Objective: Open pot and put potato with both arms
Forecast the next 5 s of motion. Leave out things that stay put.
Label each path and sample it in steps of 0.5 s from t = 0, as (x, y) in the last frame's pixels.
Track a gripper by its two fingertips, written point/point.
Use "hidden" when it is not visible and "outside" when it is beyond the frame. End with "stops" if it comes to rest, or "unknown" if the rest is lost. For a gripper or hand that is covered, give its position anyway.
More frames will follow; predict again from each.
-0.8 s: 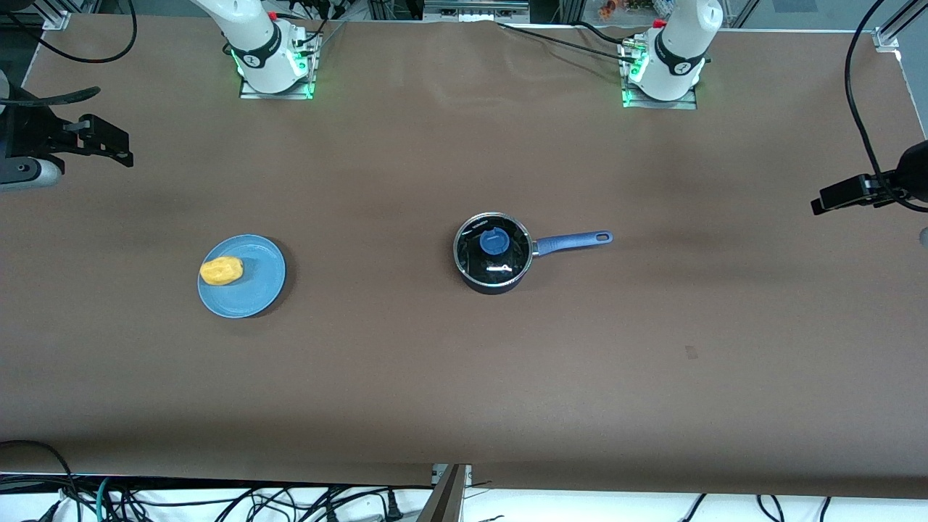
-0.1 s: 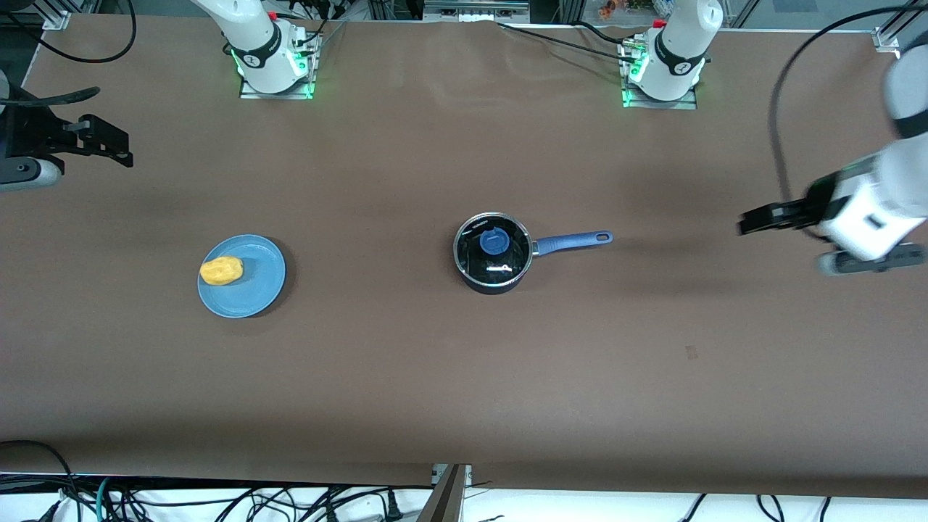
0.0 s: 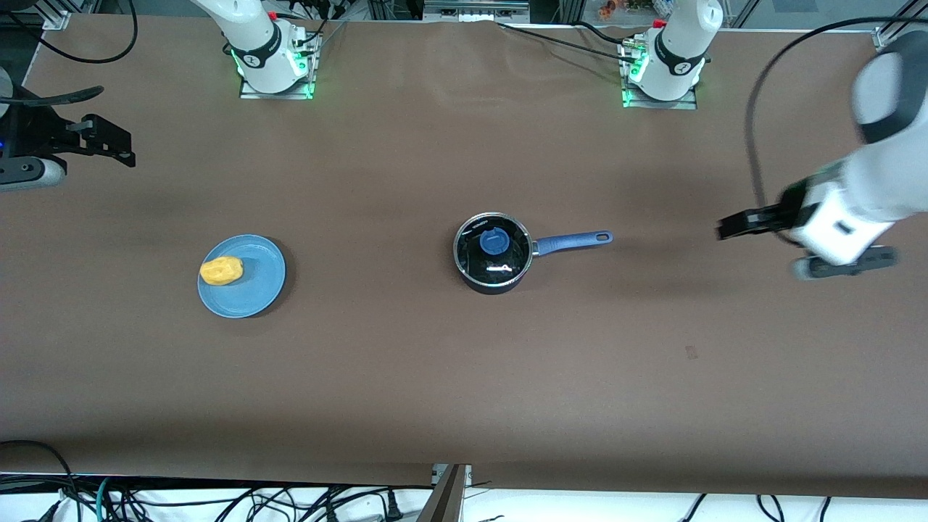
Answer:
glass lid with blue knob: (493, 249) (493, 249) (493, 249) (493, 249) (493, 249) (493, 249) (492, 248) (552, 261) (661, 281) (705, 286) (718, 286)
robot's left gripper: (719, 234)/(767, 226) (582, 274)/(624, 260) (514, 269)/(553, 254) (470, 246)/(510, 232) (475, 255)/(515, 243) (481, 254)/(510, 245) (483, 253)/(508, 246) (524, 253)/(553, 250) (669, 284)/(699, 290) (719, 291)/(746, 300) (715, 285)/(740, 291)
robot's right gripper: (67, 168)/(130, 161) (66, 168)/(129, 161) (63, 168)/(126, 161) (53, 168)/(116, 163) (41, 170)/(104, 167) (41, 171)/(105, 167) (53, 178)/(114, 175) (69, 189)/(128, 185) (113, 239)/(162, 239) (174, 262)/(209, 276) (192, 263)/(221, 281)

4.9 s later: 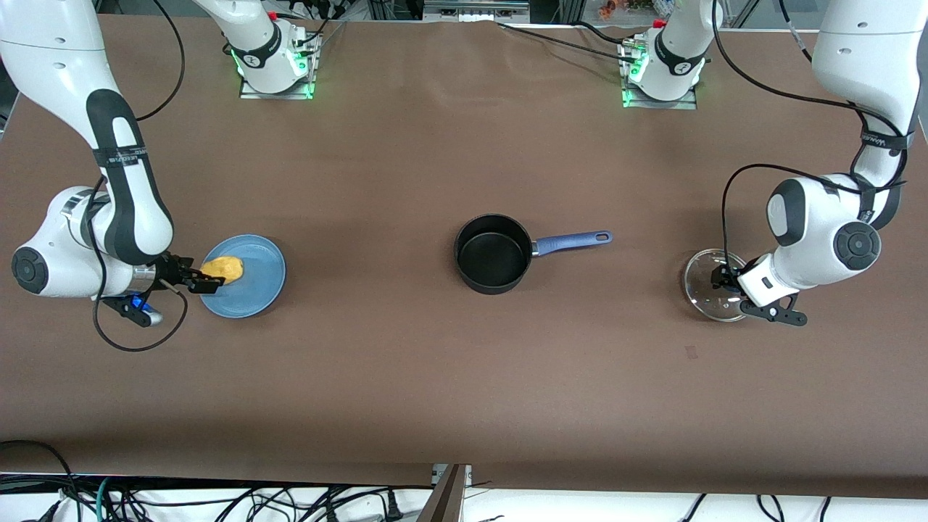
yellow potato: (220, 270) (223, 267) (225, 265) (258, 256) (347, 242) (451, 243) (498, 254) stops
robot's left gripper: (717, 285)/(743, 292) (720, 286)/(752, 293) (760, 265)/(806, 276) (824, 208)/(881, 215) (825, 193)/(882, 194) (824, 197)/(881, 197) (828, 199)/(885, 199) (829, 209)/(887, 209) (828, 210)/(886, 210) stops
robot's right gripper: (189, 263)/(219, 280) (206, 263)/(232, 282) (220, 263)/(236, 276) (224, 258)/(241, 275) (341, 232)/(358, 254) (460, 232)/(471, 256) (485, 226)/(501, 260) (439, 236)/(457, 274) (269, 180)/(299, 214) (148, 132)/(197, 148) (66, 146)/(125, 146)

